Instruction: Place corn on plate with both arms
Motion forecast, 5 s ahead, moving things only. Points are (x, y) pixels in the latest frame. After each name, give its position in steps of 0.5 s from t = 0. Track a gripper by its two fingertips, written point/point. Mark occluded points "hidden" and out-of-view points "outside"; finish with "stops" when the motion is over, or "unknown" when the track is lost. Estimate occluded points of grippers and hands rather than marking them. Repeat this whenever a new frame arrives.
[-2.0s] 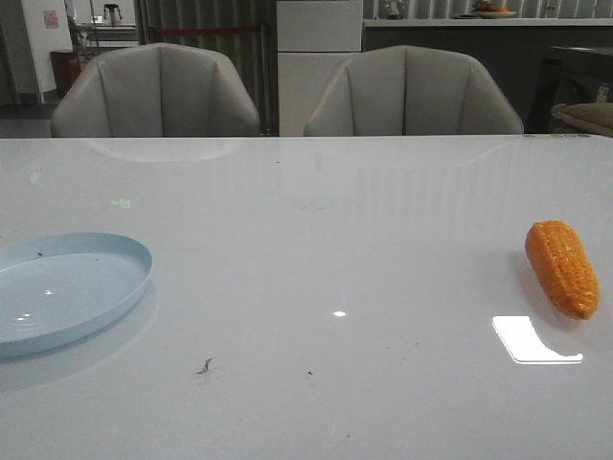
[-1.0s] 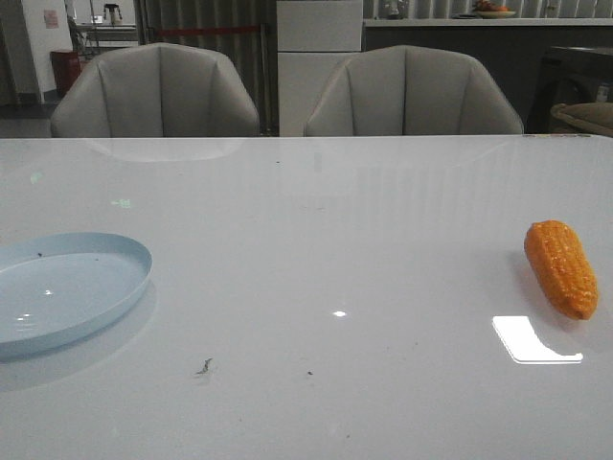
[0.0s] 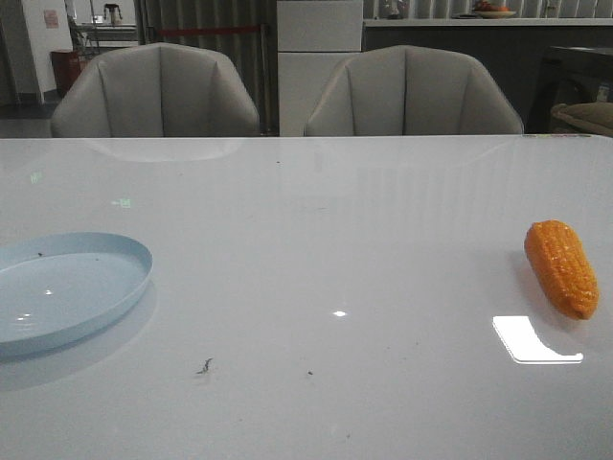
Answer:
light blue plate: (48, 293) (48, 293) (48, 293) (48, 293) (48, 293) (48, 293) (43, 289) (73, 192) (180, 120) (282, 167) (288, 252)
robot's left gripper: outside outside outside outside outside outside outside outside/(2, 143) (129, 62)/(140, 57) (226, 127)/(236, 123) (231, 212)/(243, 209)

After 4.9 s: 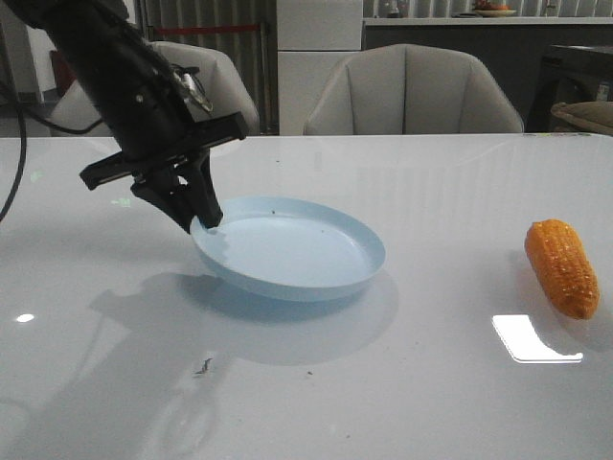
light blue plate: (288, 248) (288, 262) (287, 270) stops
orange corn cob: (561, 269) (561, 269) (561, 269) (561, 269) (561, 269) (561, 269) (561, 269) (564, 266) (458, 146) (332, 218) (303, 256)
robot's left gripper: (232, 200)/(243, 196) (221, 219)/(256, 209) (202, 63)/(237, 54) outside stops
robot's right gripper: outside outside outside outside outside (581, 130)/outside (529, 220)/(595, 234) (526, 261)/(583, 274) (427, 130)/(470, 137) (271, 198)/(316, 199) (248, 251)/(302, 250)

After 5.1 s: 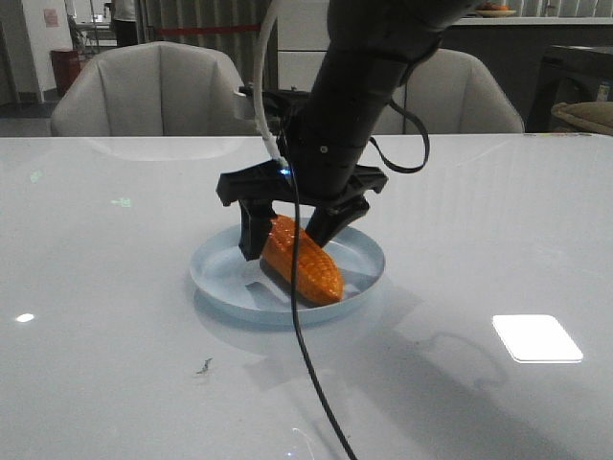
robot's right gripper: (245, 242)/(298, 242) (307, 43)/(361, 60) outside outside outside outside outside outside outside outside outside

